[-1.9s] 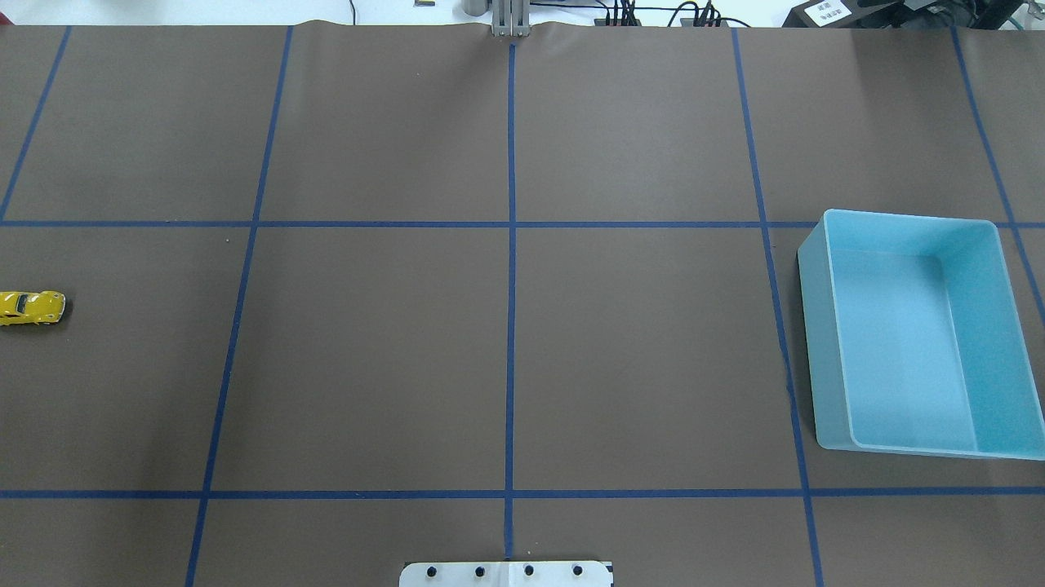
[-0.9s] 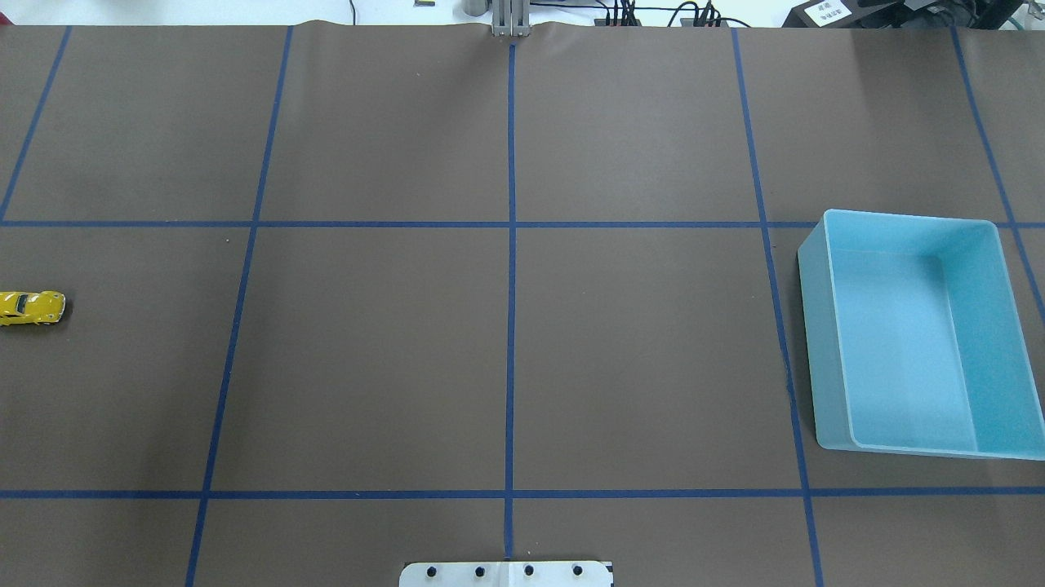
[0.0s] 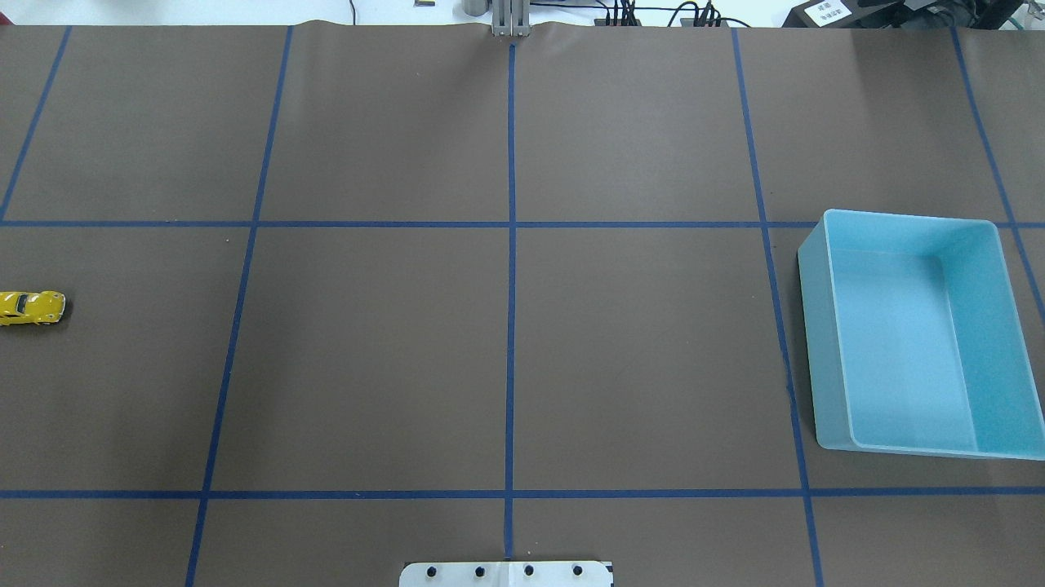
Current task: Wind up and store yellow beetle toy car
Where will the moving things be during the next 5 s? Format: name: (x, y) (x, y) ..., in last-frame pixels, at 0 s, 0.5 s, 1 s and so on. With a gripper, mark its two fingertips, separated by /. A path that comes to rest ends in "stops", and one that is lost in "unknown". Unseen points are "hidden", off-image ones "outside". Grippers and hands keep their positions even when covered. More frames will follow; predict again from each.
robot's left gripper: outside outside outside outside outside (4, 266)/outside (20, 257)/outside (31, 265)/(1, 320) (33, 267)/(3, 320) (35, 267)/(6, 319) (39, 272)/(16, 313)

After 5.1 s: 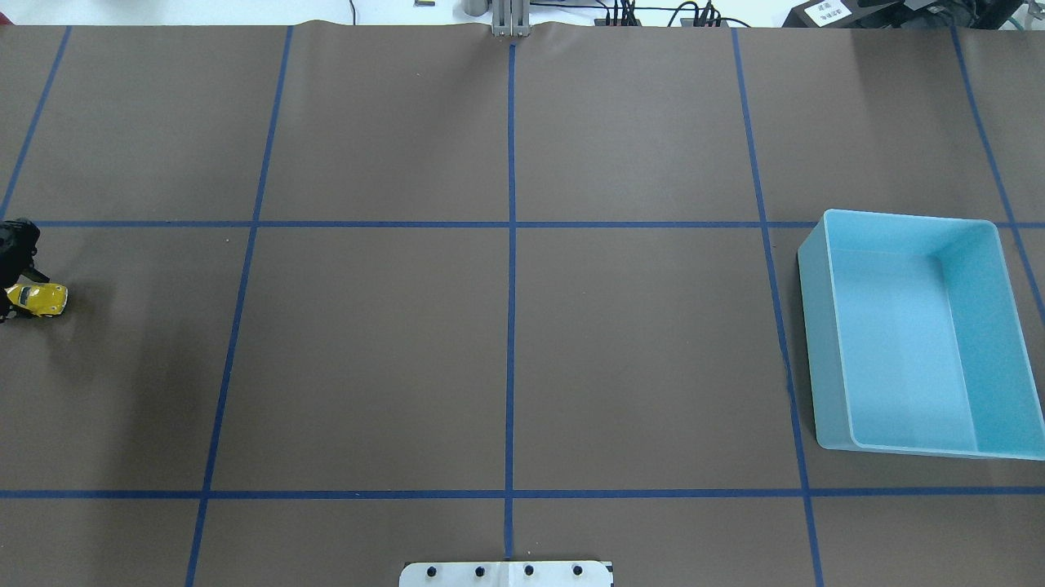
yellow beetle toy car: (29, 298) (33, 300) (35, 310) (31, 315) (22, 313) (10, 314) (3, 316) hidden hidden hidden (14, 344)
robot's left gripper: (40, 275)/(20, 310) (40, 285)/(26, 311) (43, 294)/(28, 320) (38, 301)/(23, 327) (27, 296)/(12, 322) (13, 295)/outside outside outside outside outside outside

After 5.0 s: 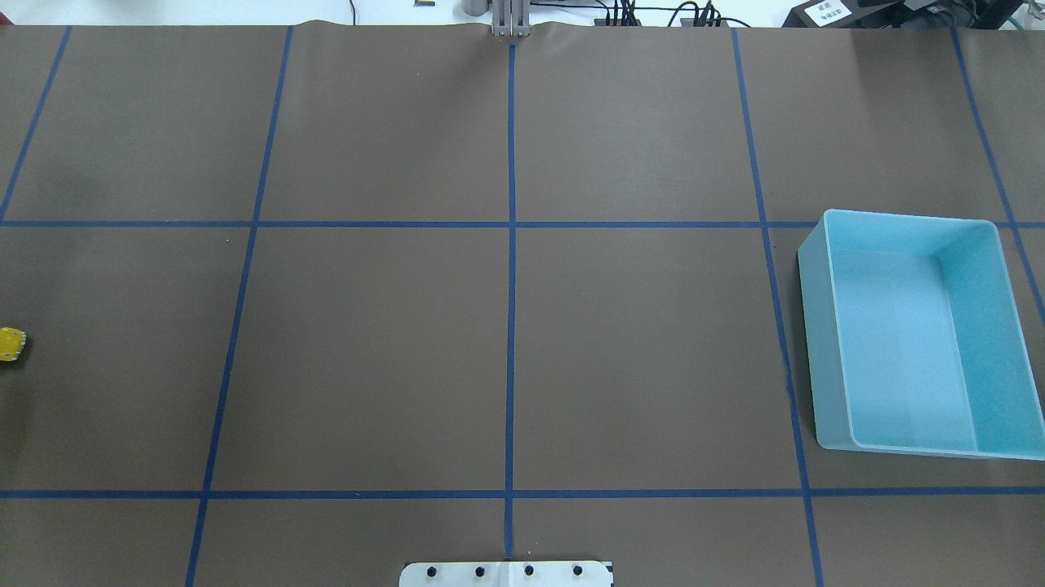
yellow beetle toy car: (2, 342) (226, 364) (459, 381) (600, 388) (640, 390) (655, 391) stops
robot's right gripper: outside outside outside outside outside (965, 226)/(1017, 205) (851, 257)/(892, 221) (729, 281)/(771, 233) (686, 328)/(724, 274) (652, 413)/(678, 353) (636, 428)/(656, 366)

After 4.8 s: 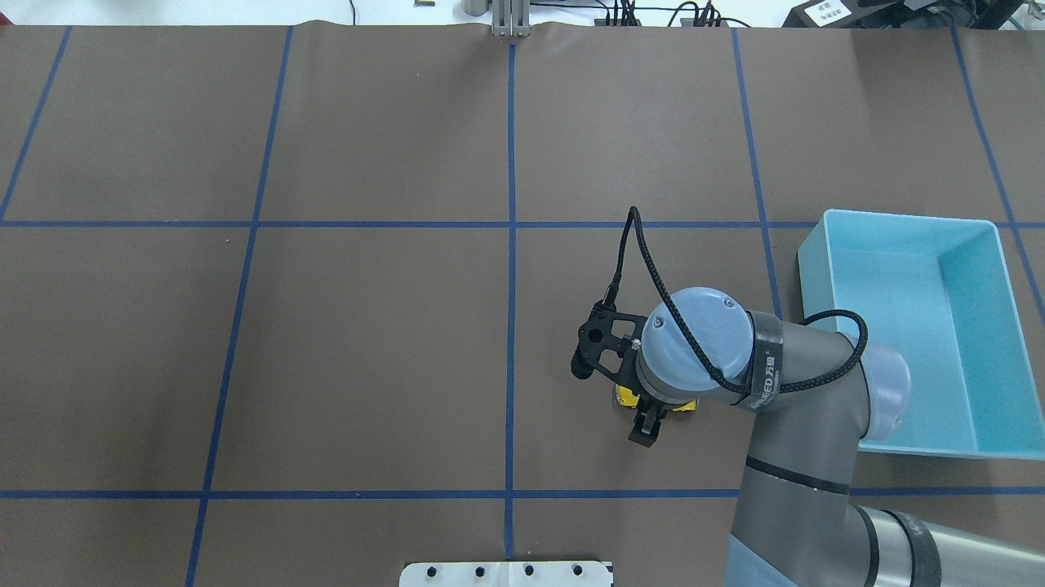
yellow beetle toy car: (656, 391) hidden hidden hidden (656, 385) (726, 356) (798, 327) (879, 313) (886, 315) stops
robot's right gripper: (640, 423)/(662, 361) (637, 433)/(654, 370) (643, 427)/(659, 365) (645, 424)/(660, 364) (646, 404)/(653, 373) (680, 375)/(689, 345) (781, 337)/(787, 304) (869, 330)/(869, 297) (884, 336)/(883, 305) stops

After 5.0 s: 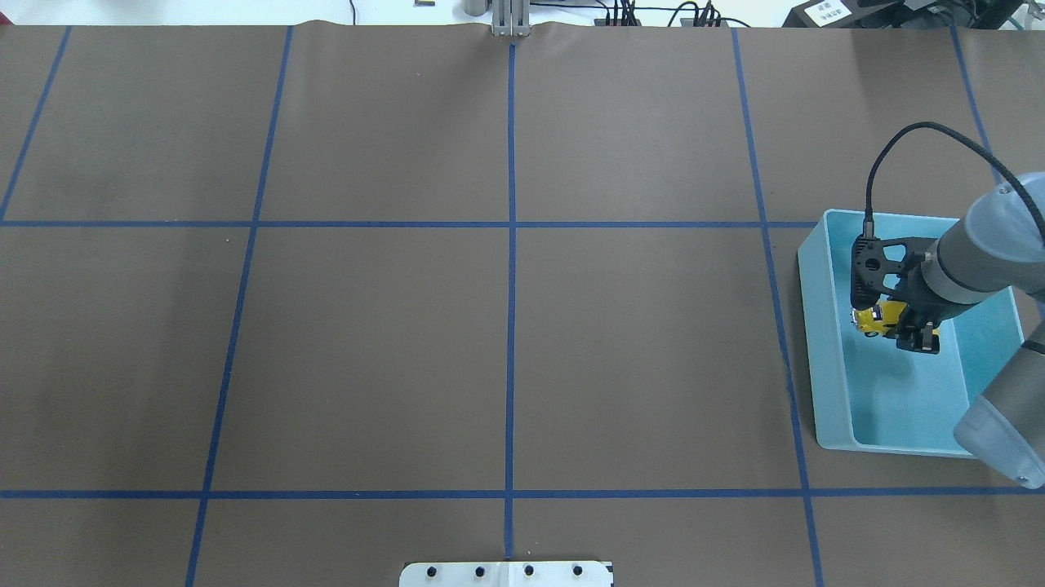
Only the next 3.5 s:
robot's right gripper: (887, 339)/(887, 309) (888, 349)/(887, 291) (970, 308)/(979, 251) outside outside outside outside outside

